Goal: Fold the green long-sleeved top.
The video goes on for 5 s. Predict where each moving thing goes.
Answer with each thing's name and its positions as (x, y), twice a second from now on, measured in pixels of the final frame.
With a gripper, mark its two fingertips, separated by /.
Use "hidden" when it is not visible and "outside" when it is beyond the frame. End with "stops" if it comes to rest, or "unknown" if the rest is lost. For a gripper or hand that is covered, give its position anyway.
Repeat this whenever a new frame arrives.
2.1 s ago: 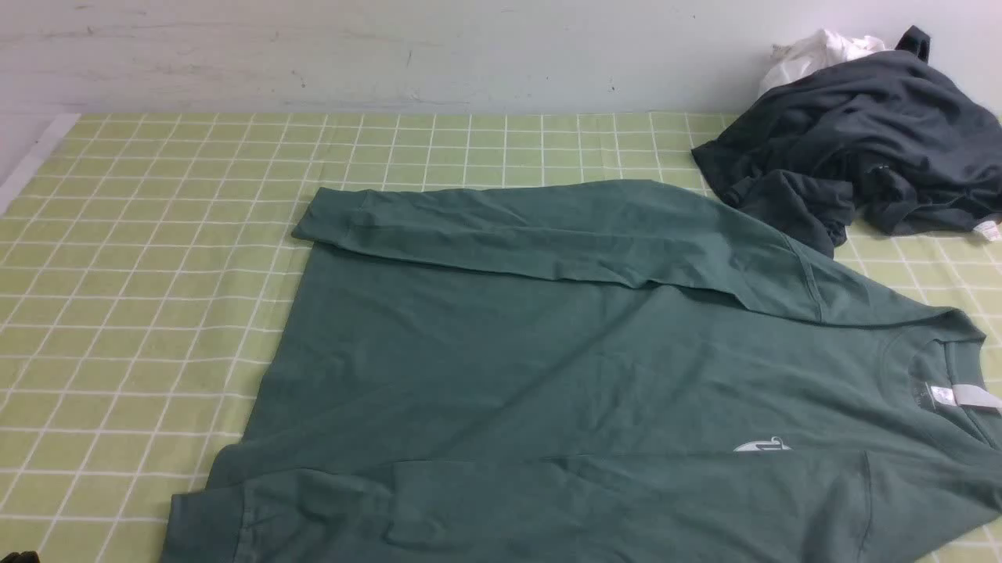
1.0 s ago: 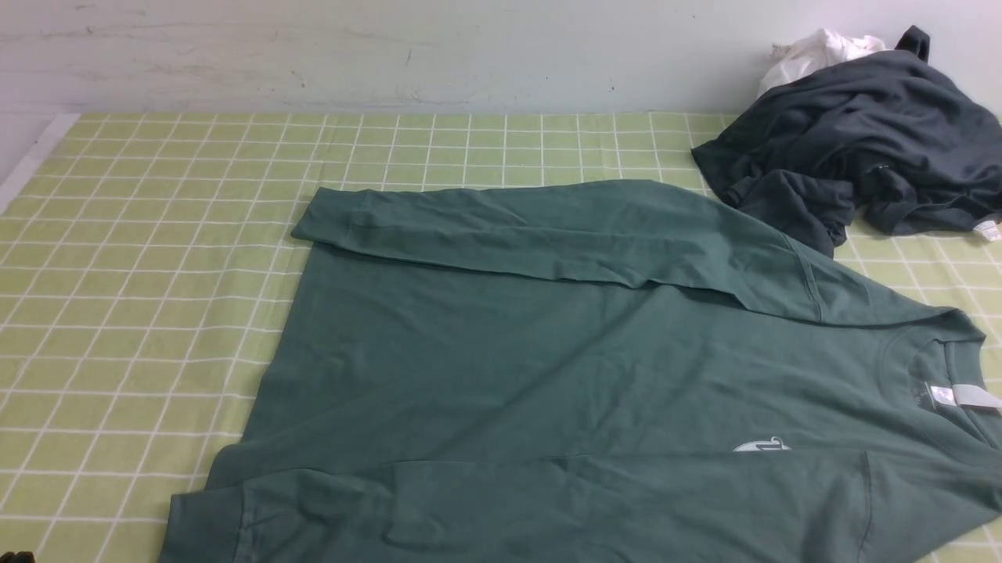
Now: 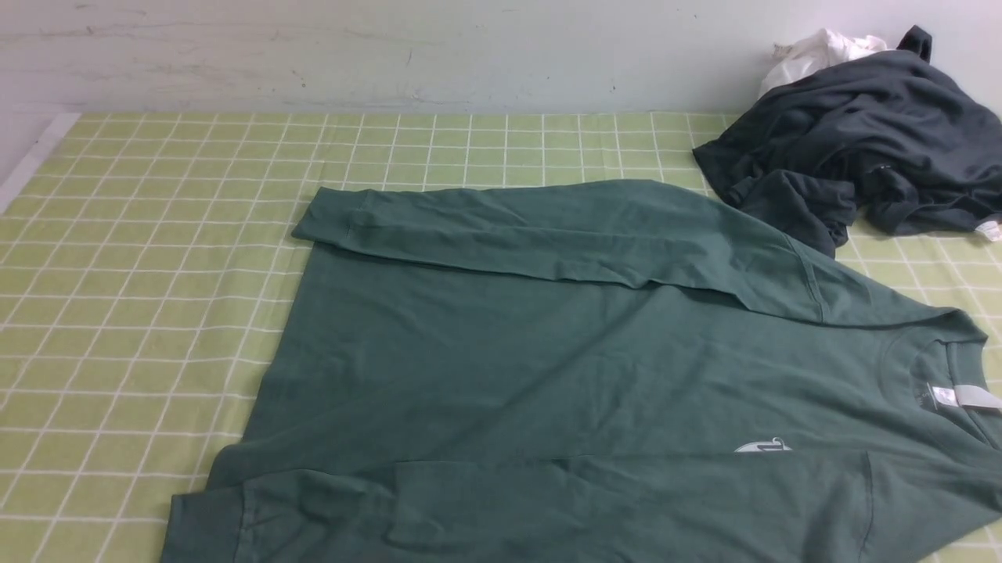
robot's left gripper: outside outside (157, 500)/(212, 495) (152, 531)/(210, 521) (185, 519)/(203, 518) (223, 413)/(224, 413) (287, 251)/(289, 252) (285, 208)/(330, 213) (318, 226)/(322, 226) (291, 268)/(294, 269) (260, 364)/(272, 369)
robot's right gripper: outside outside (797, 472)/(797, 472) (779, 477)/(780, 477) (778, 470)/(778, 470) (778, 471)/(778, 470) (777, 464)/(777, 464) (773, 452)/(774, 451) (765, 463)/(766, 462) (767, 472)/(768, 472) (767, 474)/(767, 474)

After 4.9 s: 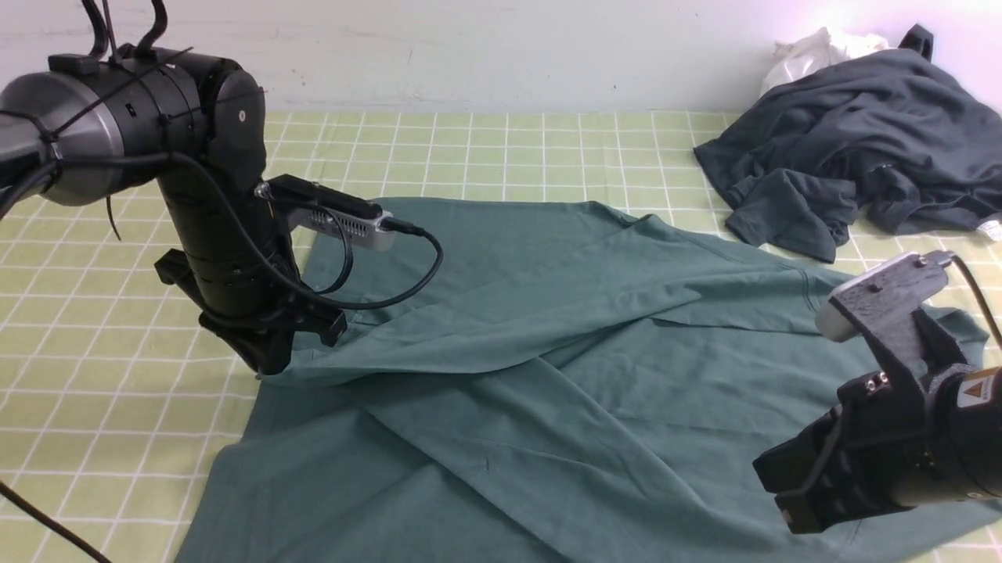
green long-sleeved top: (592, 402) (592, 402) (592, 402) (592, 402) (592, 402) (592, 402) (588, 392) (582, 330) (591, 288) (600, 290) (601, 291)
robot's left gripper: (268, 363)/(273, 366) (211, 438)/(248, 481) outside outside (233, 561)/(233, 561) (234, 561)/(234, 561) outside (256, 235)/(257, 235) (337, 167)/(338, 167) (313, 163)/(355, 174) (275, 59)/(275, 59)
robot's right gripper: (767, 472)/(767, 472) (765, 480)/(765, 480) (756, 501)/(757, 501) (759, 481)/(759, 480) (815, 489)/(818, 467) outside/(867, 539) (860, 543)/(860, 538) (857, 307)/(858, 306) (793, 235)/(794, 233) (780, 190)/(804, 176) (616, 268)/(616, 268)

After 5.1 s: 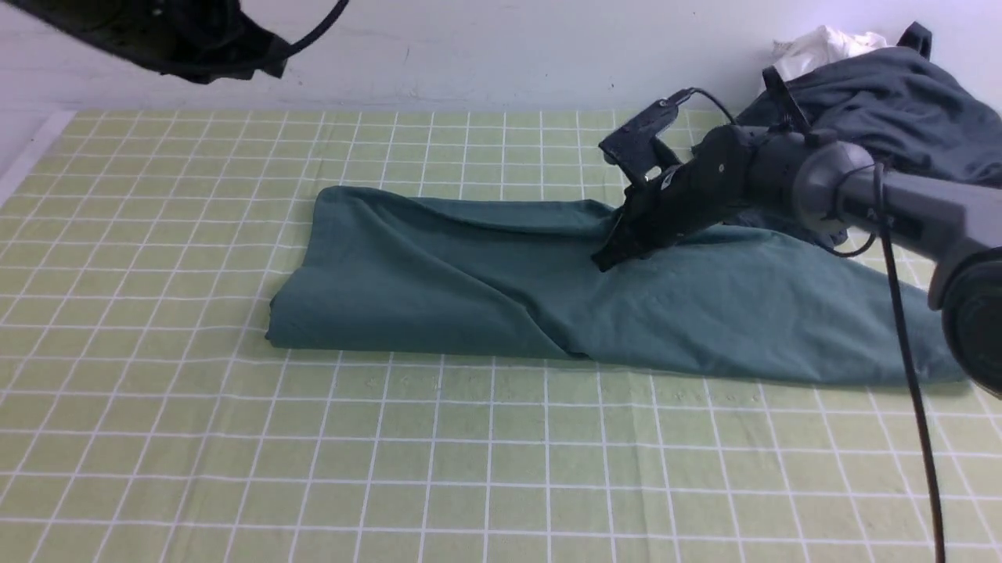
green long-sleeved top: (601, 291) (602, 290) (603, 289) (604, 289) (648, 282) (618, 274) (564, 283) (554, 291) stops
robot's left gripper: (249, 58)/(249, 58) (90, 278)/(90, 278) (108, 373)/(108, 373) (117, 361)/(117, 361) (117, 361)/(117, 361) (117, 360)/(117, 360) (118, 360)/(118, 360) (99, 341)/(99, 341) outside stops
robot's right gripper: (615, 245)/(615, 245) (725, 168)/(749, 160) (961, 316)/outside (927, 362)/(980, 379) outside (733, 61)/(736, 61) (402, 222)/(423, 217) (393, 282)/(403, 279) (517, 25)/(517, 25) (737, 239)/(737, 239) outside

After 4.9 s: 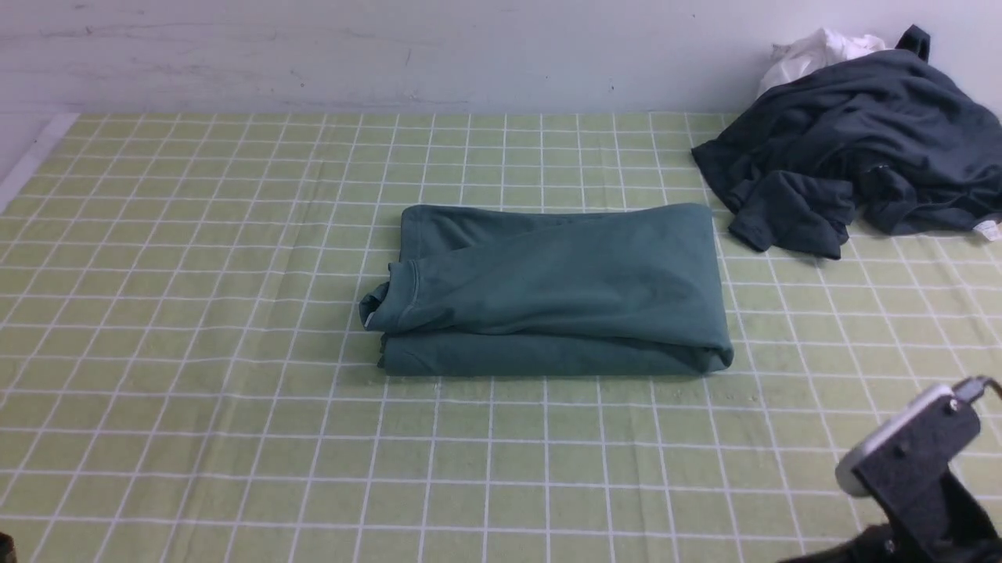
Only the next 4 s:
robot's left gripper: outside outside outside outside outside (4, 511)/(4, 511) outside stops
robot's right gripper: (775, 561)/(775, 561) (893, 503)/(893, 503) outside outside stops

